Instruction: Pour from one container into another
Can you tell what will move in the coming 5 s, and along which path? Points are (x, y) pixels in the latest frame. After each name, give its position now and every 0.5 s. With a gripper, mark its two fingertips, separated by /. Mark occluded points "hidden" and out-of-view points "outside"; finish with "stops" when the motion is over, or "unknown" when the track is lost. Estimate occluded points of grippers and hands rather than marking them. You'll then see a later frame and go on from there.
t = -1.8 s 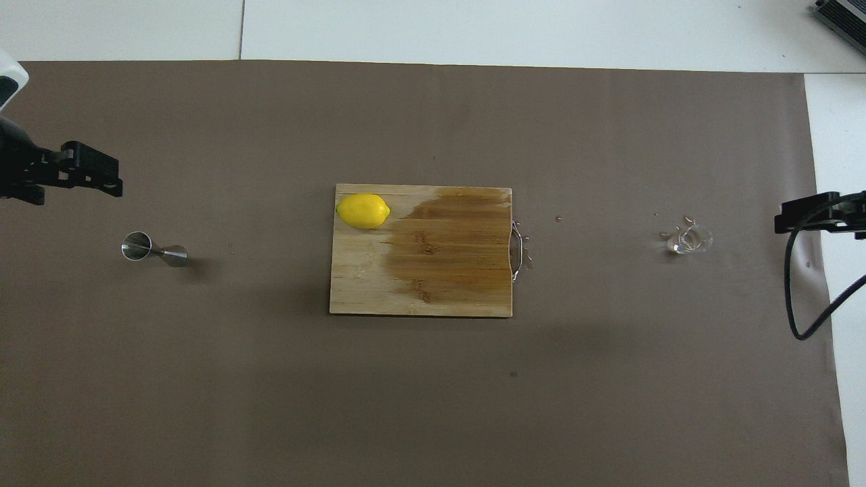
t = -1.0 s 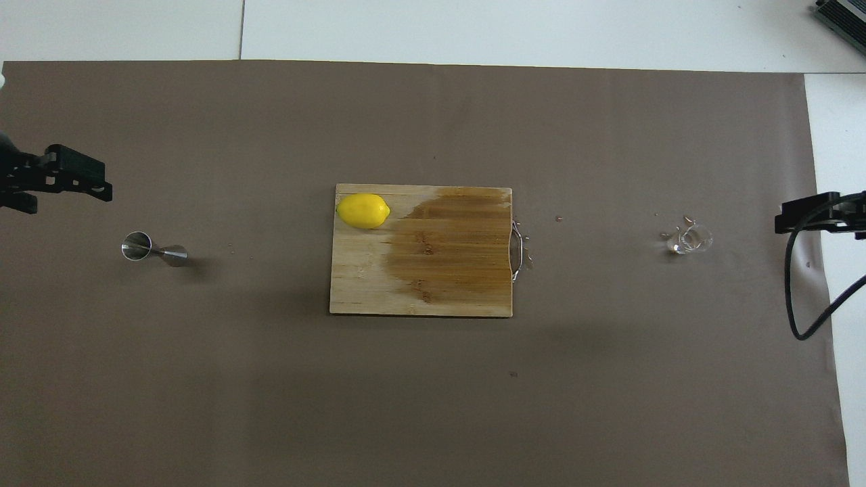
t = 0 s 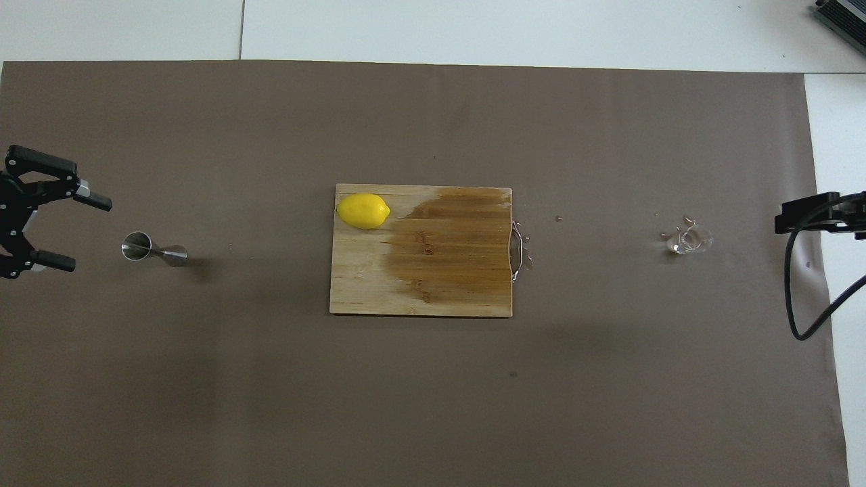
robot's left gripper: (105, 206)/(71, 262) (105, 191)/(81, 260) (103, 180)/(83, 246) (114, 180)/(93, 242) (109, 181)/(91, 239) (107, 177)/(94, 231) (118, 182)/(106, 235) (137, 197)/(121, 248) (148, 213)/(128, 263) (145, 219)/(124, 269) (144, 227)/(121, 277)
robot's right gripper: (858, 230)/(782, 224) (858, 230)/(782, 224) (856, 229)/(778, 226) (863, 236)/(785, 231) (848, 246)/(770, 243) stops

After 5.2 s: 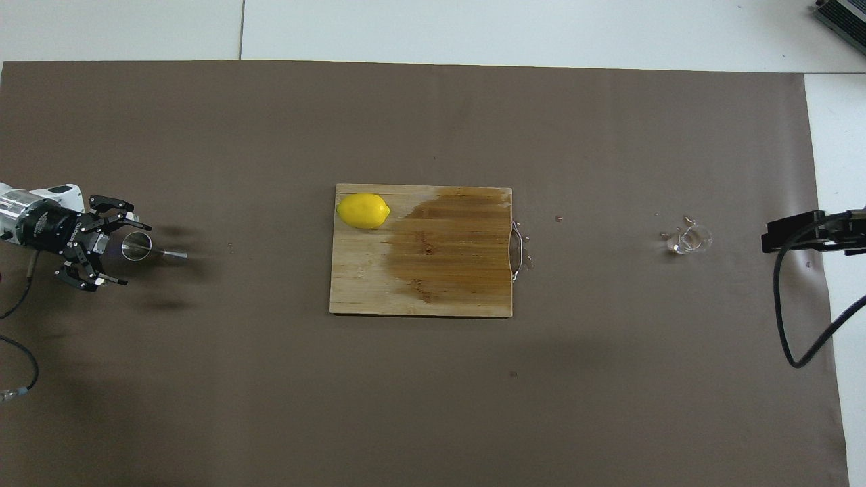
steel jigger: (153, 250) (153, 250) (153, 250) (153, 250) (153, 250) (153, 250) (152, 254) (154, 251) (178, 228) (243, 195) (347, 187)
robot's left gripper: (145, 230)/(122, 280) (149, 230)/(128, 279) (153, 230)/(133, 278) (158, 230)/(138, 278) (152, 232)/(131, 281) (152, 234)/(131, 281) (154, 246)/(142, 273) (156, 243)/(145, 269) (181, 219)/(168, 246) (249, 182)/(235, 210) (357, 173)/(343, 200)

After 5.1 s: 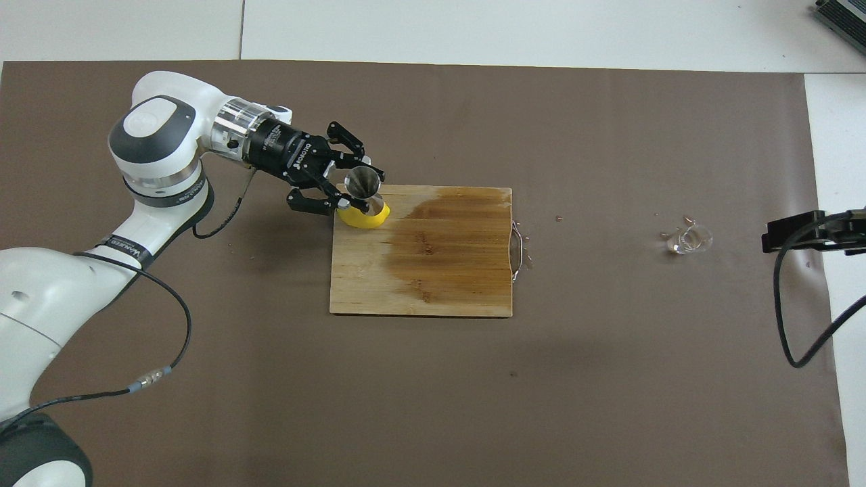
steel jigger: (365, 187) (427, 210) (453, 230) (482, 238) (488, 236) (494, 236) (501, 237) (503, 239) (506, 239) (506, 238) (496, 229)
robot's left gripper: (379, 176)/(364, 203) (444, 201)/(433, 227) (467, 220)/(456, 246) (498, 226)/(488, 252) (501, 224)/(492, 250) (508, 223)/(500, 249) (514, 224)/(506, 250) (515, 225)/(508, 251) (519, 225)/(511, 251) (519, 224)/(511, 250) (516, 215)/(505, 254)
robot's right gripper: (847, 246)/(769, 243) (847, 246)/(769, 243) (847, 246)/(769, 243) (853, 246)/(774, 244) (857, 246)/(778, 243) (833, 215)/(762, 226) (808, 187)/(754, 212) (781, 175)/(743, 207) (765, 176)/(739, 214) (732, 213)/(724, 257) (709, 214)/(704, 257)

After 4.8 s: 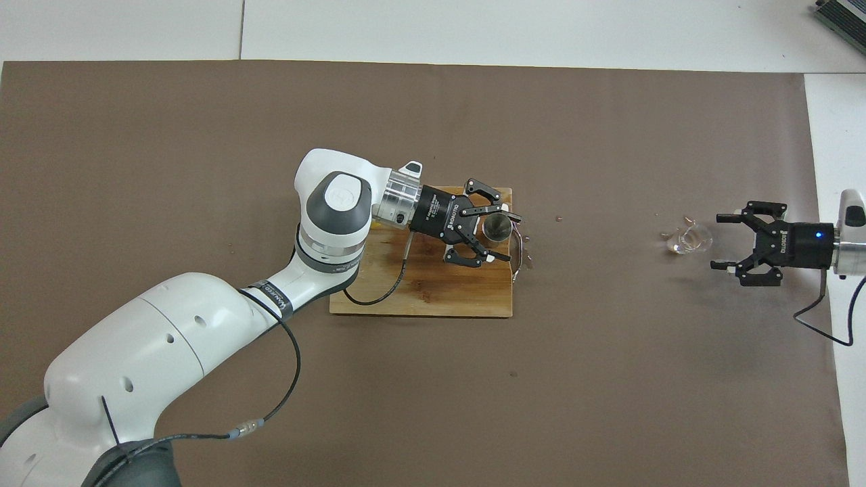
small clear glass: (689, 241) (689, 241) (689, 241) (689, 241) (689, 241) (689, 241) (689, 241) (689, 240) (686, 232) (661, 200) (620, 179)
robot's left gripper: (516, 217)/(506, 253) (514, 209)/(501, 257) (513, 205)/(501, 254) (498, 183)/(487, 234) (442, 143)/(429, 201) (370, 186)/(345, 238) (285, 227)/(245, 262) (227, 218)/(177, 227) (191, 196)/(133, 187) (154, 201)/(89, 190) (133, 203)/(67, 196)
robot's right gripper: (715, 219)/(710, 262) (704, 211)/(698, 254) (697, 211)/(690, 253) (692, 212)/(687, 253) (680, 211)/(675, 251) (681, 212)/(676, 252) (682, 215)/(677, 253) (679, 218)/(675, 249) (675, 223)/(672, 244) (659, 192)/(655, 215) (600, 165)/(594, 191)

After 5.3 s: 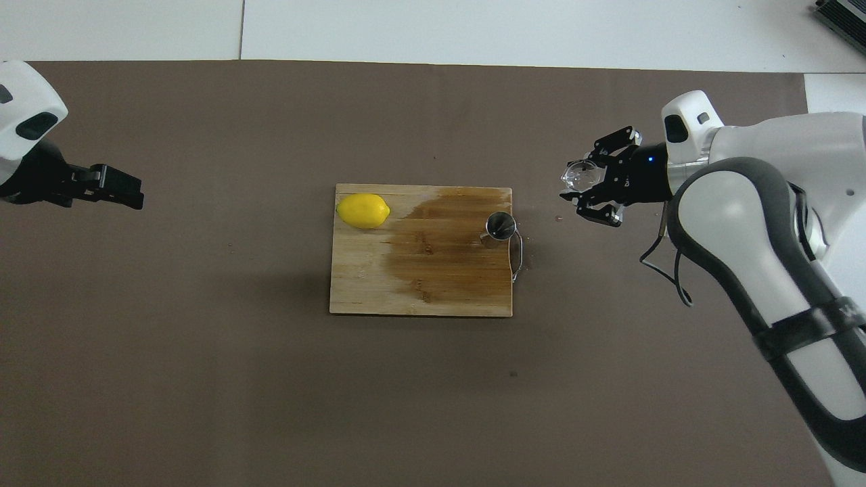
small clear glass: (580, 176) (557, 189) (537, 209) (528, 228) (530, 230) (527, 223) (518, 220) (516, 222) hidden hidden hidden
robot's left gripper: (136, 199)/(69, 198) (140, 192)/(72, 194) (142, 190)/(73, 191) (132, 185)/(62, 188) (136, 185)/(67, 188) (121, 184)/(50, 188) (115, 186)/(42, 189) (115, 187)/(42, 190) (114, 197)/(41, 201) (114, 207)/(41, 210) (115, 210)/(41, 213)
robot's right gripper: (569, 168)/(562, 195) (550, 181)/(542, 208) (535, 201)/(526, 227) (536, 220)/(528, 246) (537, 223)/(528, 249) (546, 210)/(536, 236) (531, 205)/(520, 231) (538, 213)/(529, 239) (532, 219)/(523, 245) (530, 215)/(521, 240) (532, 211)/(523, 236)

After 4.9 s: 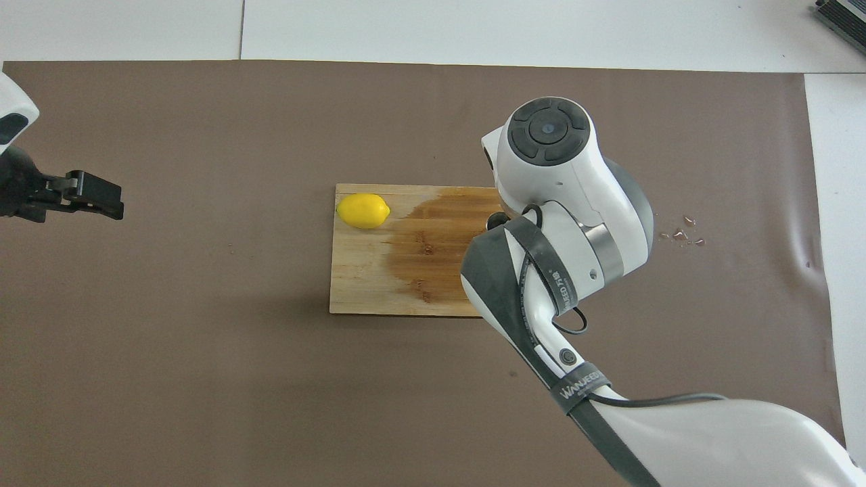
small clear glass: hidden (548, 196) (668, 181) (688, 208) (700, 225) (700, 227) (697, 227) stops
robot's right gripper: (531, 212)/(522, 238) (554, 190)/(544, 217) (657, 173)/(652, 201) (682, 192)/(678, 215) (688, 215)/(686, 238) (684, 212)/(681, 235) (682, 214)/(678, 236) (685, 207)/(680, 241) (701, 175)/(689, 221) (731, 148)/(705, 187) (723, 136)/(679, 157)

